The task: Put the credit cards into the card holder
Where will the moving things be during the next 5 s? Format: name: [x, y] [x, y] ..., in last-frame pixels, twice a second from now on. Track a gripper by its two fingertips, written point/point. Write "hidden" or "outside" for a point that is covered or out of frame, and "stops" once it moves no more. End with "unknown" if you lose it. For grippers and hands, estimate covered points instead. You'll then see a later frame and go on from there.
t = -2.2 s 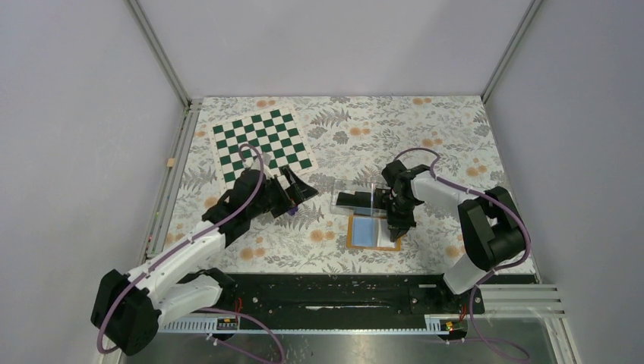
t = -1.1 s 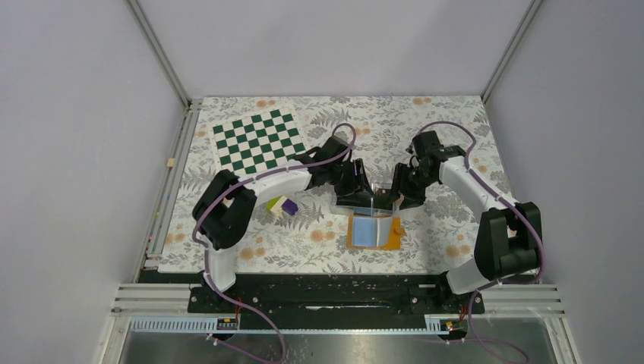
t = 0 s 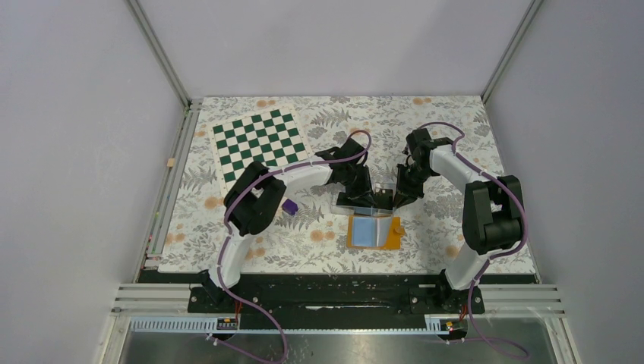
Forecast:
robot's left gripper: [373, 203]/[376, 202] [376, 202]/[377, 202] [377, 202]/[378, 202] [379, 199]/[381, 198] [370, 198]/[383, 196] [371, 201]/[386, 198] [378, 201]/[392, 198] [372, 199]/[389, 196] [375, 198]/[383, 197] stops

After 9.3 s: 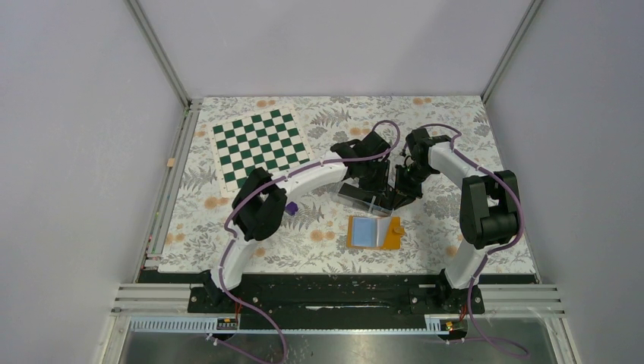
black credit card: [384, 199] [384, 200] [384, 200] [384, 199] [384, 198] [381, 191] [336, 181] [330, 192] [333, 188] [340, 187] [382, 183]
robot's left gripper: [382, 195]/[387, 196] [379, 200]/[384, 200] [383, 198]/[388, 198] [389, 197]/[395, 197] [384, 205]/[387, 205] [380, 197]/[380, 197] [336, 188]/[337, 187] [331, 201]/[331, 201] [334, 197]/[334, 197] [334, 200]/[336, 195] [334, 204]/[340, 199]
robot's right gripper: [392, 207]/[393, 208] [392, 209]/[394, 209] [393, 210]/[395, 211] [392, 209]/[394, 209] [391, 208]/[394, 209] [387, 188]/[399, 192] [373, 170]/[388, 175] [344, 185]/[350, 191] [337, 184]/[338, 186] [336, 186]/[336, 186] [383, 181]/[383, 181]

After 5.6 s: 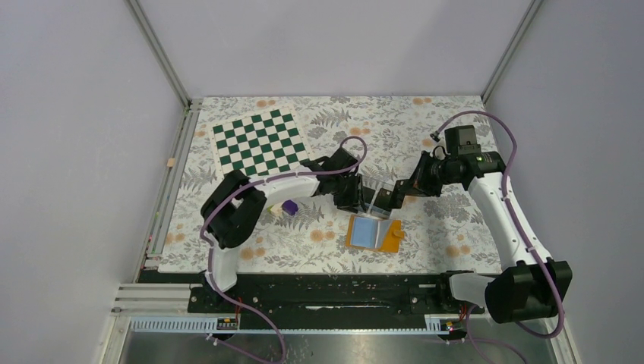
black credit card: [399, 194] [395, 198] [389, 207] [383, 216] [379, 225] [380, 233] [383, 229] [382, 230] [380, 233] stops
clear plastic card tray: [367, 198] [372, 191] [375, 186] [378, 181] stops
robot's left gripper: [358, 211]/[365, 210] [370, 204]/[378, 203] [364, 204]/[373, 200] [341, 220]/[348, 216] [342, 234]/[349, 230] [348, 241]/[351, 240] [349, 244]/[350, 244] [350, 246]/[350, 245] stops
robot's right gripper: [401, 191]/[401, 191] [401, 193]/[401, 193] [392, 206]/[392, 206] [377, 212]/[377, 212] [381, 227]/[381, 227] [382, 232]/[382, 232] [387, 226]/[387, 226] [382, 227]/[382, 227] [382, 233]/[382, 233] stops

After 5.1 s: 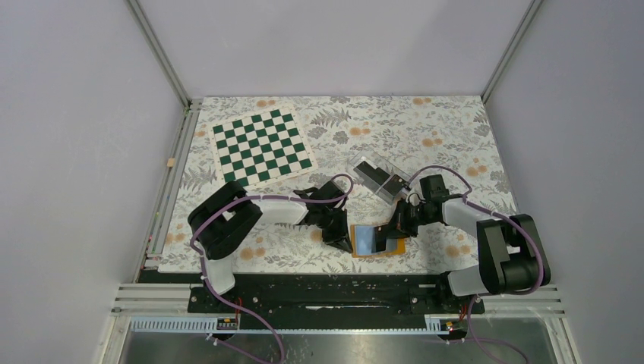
black credit card: [380, 238] [381, 241] [380, 240] [376, 239] [375, 239] [374, 238] [375, 234] [378, 230] stops
robot's left gripper: [351, 250]/[352, 250] [350, 251]/[350, 251] [349, 251]/[350, 251] [348, 250]/[349, 250] [348, 250]/[348, 250] [348, 250]/[348, 250] [348, 250]/[348, 250] [348, 250]/[348, 250] [346, 247]/[347, 247] [359, 224]/[362, 223] [367, 234]/[368, 234]

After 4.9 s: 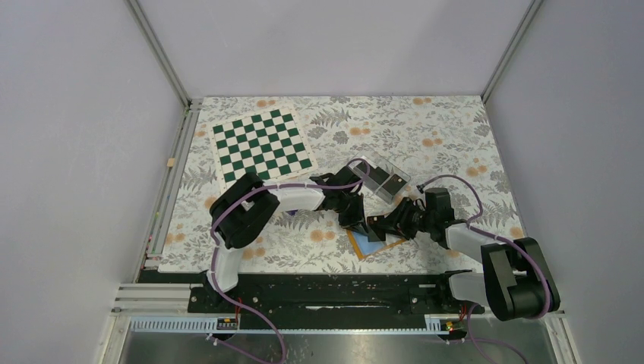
robot's left gripper: [367, 234]/[368, 234] [367, 234]/[368, 234] [346, 239]/[354, 238] [343, 243]/[345, 243] [346, 245]/[346, 245] [350, 246]/[350, 246] stops
robot's right gripper: [378, 224]/[384, 229] [377, 227]/[378, 227] [380, 231]/[380, 231] [380, 234]/[380, 234] [380, 233]/[380, 233] [382, 232]/[382, 232] [391, 231]/[391, 231] [388, 229]/[388, 229] [382, 228]/[382, 228] [383, 233]/[383, 233] [382, 238]/[382, 238]

